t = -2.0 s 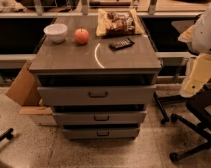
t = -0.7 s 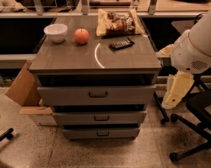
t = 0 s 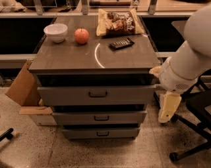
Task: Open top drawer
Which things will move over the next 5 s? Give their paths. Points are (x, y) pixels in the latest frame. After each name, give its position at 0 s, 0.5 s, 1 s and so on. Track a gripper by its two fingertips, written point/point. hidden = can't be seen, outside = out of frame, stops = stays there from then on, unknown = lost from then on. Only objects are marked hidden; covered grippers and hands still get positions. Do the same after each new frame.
grey drawer with black handle: (97, 81) (97, 81) (97, 81) (97, 81) (97, 81) (97, 81) (97, 81) (97, 82) (97, 83) (97, 88) (97, 92)
robot gripper with yellow fingers: (149, 72)/(162, 121) (146, 76)/(159, 123) (142, 80)/(156, 124) (137, 82)/(151, 124) (131, 80)/(142, 120) (126, 81)/(137, 118) (124, 81)/(132, 116) (122, 84)/(128, 114) (120, 88)/(125, 112) (120, 95)/(123, 108) (121, 101)/(124, 110)

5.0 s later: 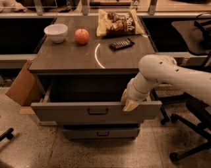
grey drawer with black handle: (97, 92) (97, 91) (97, 91) (97, 91) (97, 91) (97, 92) (97, 94) (96, 103) (96, 107) stops
robot gripper with yellow fingers: (121, 101)/(124, 110) (121, 101)/(124, 110) (121, 100)/(124, 109) (120, 95)/(128, 118) (120, 89)/(133, 127) (119, 97)/(133, 134) (119, 103)/(128, 135) (121, 115)/(126, 132) (122, 122)/(125, 133) (123, 119)/(128, 136) (125, 108)/(137, 141)

